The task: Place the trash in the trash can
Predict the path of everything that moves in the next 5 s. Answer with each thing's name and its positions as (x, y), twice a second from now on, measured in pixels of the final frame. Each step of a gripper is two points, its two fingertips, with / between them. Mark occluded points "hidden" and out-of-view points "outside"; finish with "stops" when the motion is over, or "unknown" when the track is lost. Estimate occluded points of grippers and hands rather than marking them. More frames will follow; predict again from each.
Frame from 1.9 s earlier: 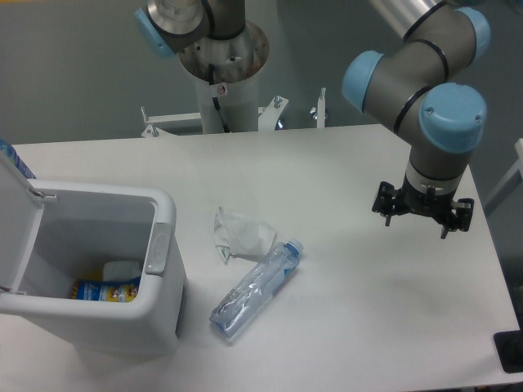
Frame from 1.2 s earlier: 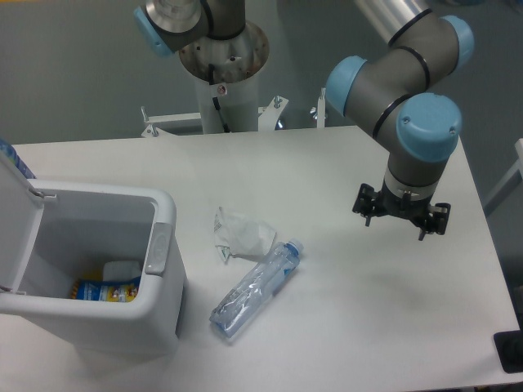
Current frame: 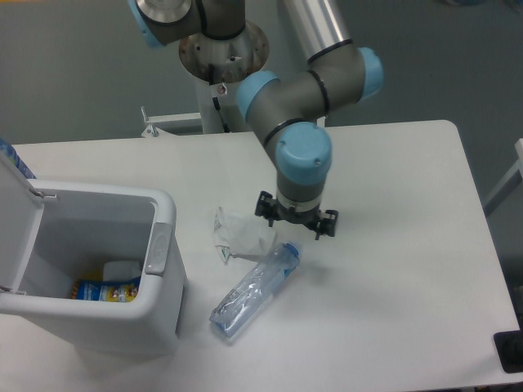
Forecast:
crumpled white wrapper: (243, 235) (243, 235) (240, 237) (245, 238) (256, 238) (271, 238) (285, 235) (288, 237) (273, 246) (223, 249) (159, 246)
gripper: (315, 235)/(273, 223) (279, 237)/(238, 225) (259, 236)/(234, 228) (251, 236)/(242, 233) (258, 227)/(251, 225) (267, 222)/(266, 222) (280, 219)/(280, 219) (292, 219)/(292, 219) (276, 216)/(276, 216) (237, 214)/(237, 214) (150, 220)/(150, 220)

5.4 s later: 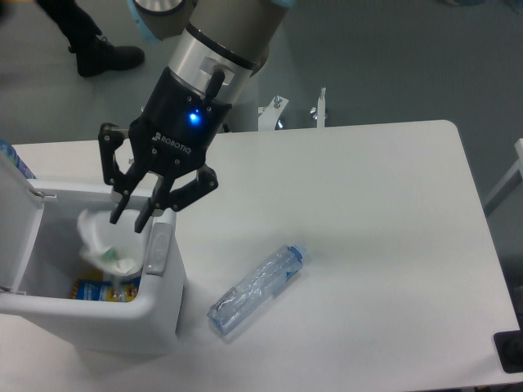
crumpled white wrapper: (109, 243) (108, 263) (107, 278) stops
gripper: (158, 229)/(95, 205) (224, 237)/(156, 216) (327, 265)/(267, 254) (361, 301)/(307, 297) (342, 320)/(290, 314) (322, 341)/(270, 335) (281, 329)/(235, 313) (263, 319)/(221, 299) (247, 326)/(207, 304) (246, 327)/(207, 305) (238, 328)/(218, 317)

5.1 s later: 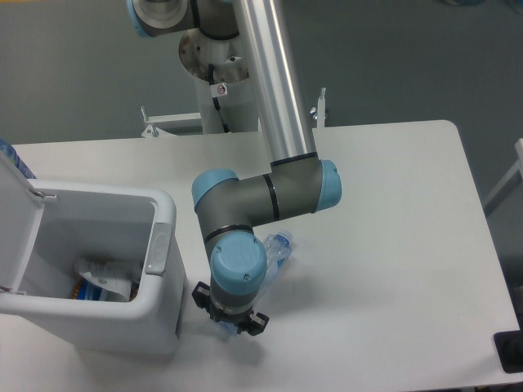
clear plastic bottle: (254, 283) (270, 292) (286, 301) (301, 305) (296, 295) (184, 272) (78, 254) (111, 255) (131, 264) (135, 276) (136, 278)
gripper: (237, 328)/(219, 317) (243, 326)/(232, 321) (279, 336)/(270, 333) (302, 335)/(292, 332) (306, 316)/(293, 311) (190, 274)/(176, 265) (56, 270)/(42, 258) (71, 282)/(10, 221) (67, 260)/outside (189, 269)/(120, 219) (379, 264)/(311, 239)

